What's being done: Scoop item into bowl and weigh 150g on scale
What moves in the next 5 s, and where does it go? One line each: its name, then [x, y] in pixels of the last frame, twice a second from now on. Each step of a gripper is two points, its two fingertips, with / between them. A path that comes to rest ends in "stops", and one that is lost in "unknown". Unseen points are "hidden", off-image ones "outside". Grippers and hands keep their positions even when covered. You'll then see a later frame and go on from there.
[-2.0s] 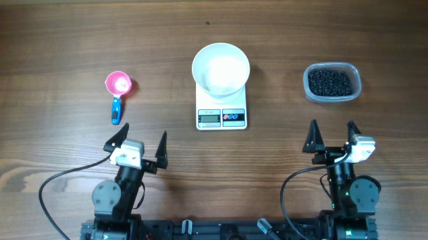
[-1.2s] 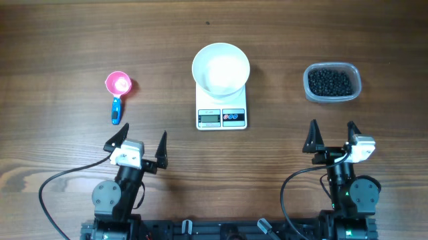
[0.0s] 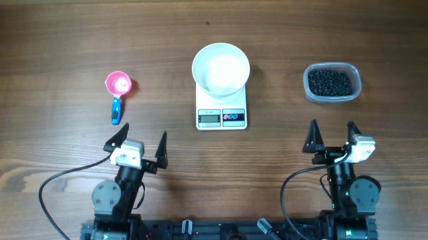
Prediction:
robot's left gripper: [129, 124]/[164, 133] [129, 124]/[164, 133] [129, 124]/[164, 133] [129, 124]/[164, 133] [129, 124]/[164, 133] [129, 124]/[164, 133] [129, 124]/[164, 133] [129, 124]/[164, 133] [134, 126]/[168, 134] [127, 96]/[163, 102] [132, 81]/[167, 83]
robot's right gripper: [315, 121]/[349, 122] [315, 121]/[349, 122] [315, 121]/[349, 122] [315, 121]/[349, 122] [315, 121]/[349, 122] [315, 121]/[349, 122] [315, 121]/[349, 122] [315, 120]/[350, 122] [308, 117]/[345, 111] [305, 99]/[342, 92] [297, 90]/[329, 87]

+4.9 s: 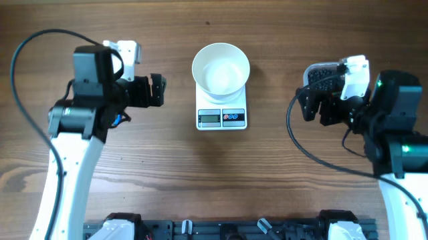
pink scoop with blue handle: [118, 91] [118, 91] [118, 91] [118, 91] [123, 87] [129, 60] [182, 47] [221, 60] [226, 69] [226, 71] [233, 73]
robot's left gripper: [130, 79]/[165, 81] [87, 94]/[116, 84] [97, 102]/[118, 95] [104, 93]/[119, 89] [115, 82]/[121, 80] [109, 68]/[109, 68] [190, 53]/[190, 52] [222, 72]/[222, 71] [220, 80]/[220, 79] [220, 80]/[220, 80] [217, 89]/[223, 71]
robot's right gripper: [298, 91]/[332, 85] [289, 92]/[318, 92] [288, 95]/[317, 96] [288, 95]/[317, 98] [288, 95]/[317, 98] [287, 91]/[312, 94] [246, 72]/[268, 68] [228, 75]/[247, 73] [233, 78]/[247, 77] [237, 79]/[243, 79] [240, 79]/[242, 79]

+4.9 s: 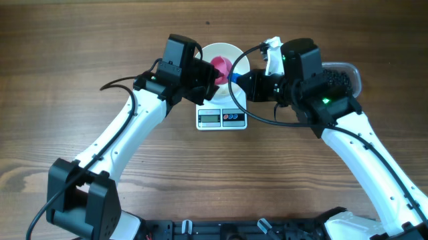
pink scoop with blue handle: [226, 73] [259, 72] [338, 62] [344, 73] [349, 83] [346, 83] [343, 84] [340, 84] [340, 81] [335, 78] [323, 72]
robot's left gripper: [219, 86]/[222, 74] [204, 69]/[220, 55] [196, 68]/[219, 65] [186, 73]/[214, 70] stops
robot's right gripper: [239, 80]/[240, 80] [274, 79]/[276, 79] [349, 69]/[351, 69] [359, 83]/[361, 84] [352, 82]/[354, 82] [335, 89]/[337, 89] [338, 89]/[340, 89] [339, 90]/[341, 91] [345, 93]/[346, 93] [355, 91]/[356, 92] [350, 88]/[350, 88]

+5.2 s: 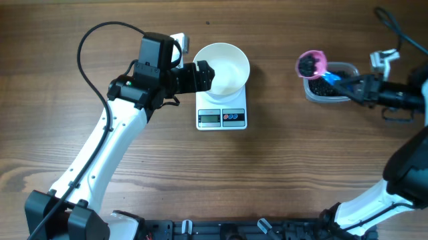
pink scoop with blue handle: [318, 69] [287, 67] [257, 65] [232, 63] hidden hidden hidden [317, 24] [328, 32] [326, 41] [323, 53]
robot's left gripper: [186, 75]/[214, 73] [186, 74]/[214, 71] [177, 70]/[204, 65] [167, 68]/[195, 62] [159, 66]/[187, 59] [159, 66]/[187, 59] [159, 67]/[188, 59] [159, 67]/[188, 59] [159, 67]/[188, 59] [159, 67]/[188, 59] [162, 70]/[190, 62]
robot's right gripper: [333, 85]/[333, 86] [281, 88]/[281, 88] [251, 79]/[252, 79] [241, 71]/[243, 71] [238, 72]/[240, 71] [239, 71]/[241, 71] [250, 60]/[252, 60] [329, 46]/[331, 47] [330, 49]/[332, 50] [329, 59]/[330, 59] [327, 67]/[329, 67]

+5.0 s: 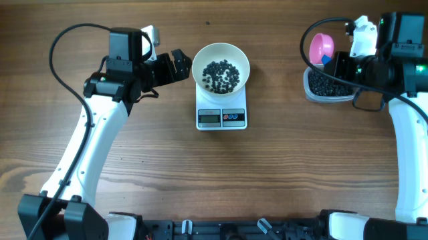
pink scoop with blue handle: [323, 53] [323, 53] [323, 53] [323, 53] [323, 53] [322, 55] [322, 55] [323, 55] [324, 51] [327, 37] [332, 34]
robot's left gripper: [162, 70]/[190, 62] [215, 100]/[215, 100] [228, 119]/[228, 119] [229, 117]/[229, 117] [227, 115]/[227, 115] [228, 114]/[228, 114] [228, 117]/[228, 117] [227, 107]/[228, 107] [208, 105]/[208, 105] [172, 82]/[172, 82] [172, 85]/[172, 85]
robot's right gripper: [327, 67]/[329, 67] [327, 67]/[329, 67] [327, 67]/[329, 67] [327, 67]/[329, 67] [327, 67]/[329, 68] [327, 69]/[329, 69] [327, 69]/[329, 70] [327, 69]/[329, 69] [327, 69]/[329, 69] [330, 51]/[332, 51] [337, 47]/[339, 48]

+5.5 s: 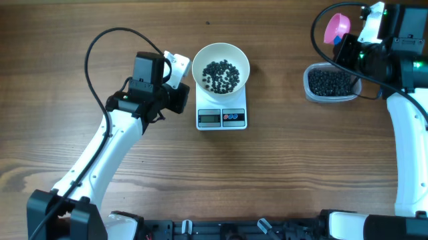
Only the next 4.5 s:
pink scoop with blue handle: [337, 32] [338, 31] [338, 33] [338, 33] [338, 33] [338, 34] [337, 37] [342, 56] [338, 77] [327, 83]
robot's left gripper: [185, 89]/[185, 89] [188, 117]/[188, 117] [184, 115]/[184, 115] [176, 103]/[194, 128] [178, 99]/[192, 127] stops
robot's right gripper: [337, 48]/[339, 49] [338, 48]/[340, 48] [338, 49]/[340, 50] [338, 50]/[340, 50] [338, 50]/[340, 50] [338, 50]/[340, 50] [337, 52]/[339, 53] [341, 69]/[343, 70] [339, 84]/[341, 84] [329, 94]/[331, 94]

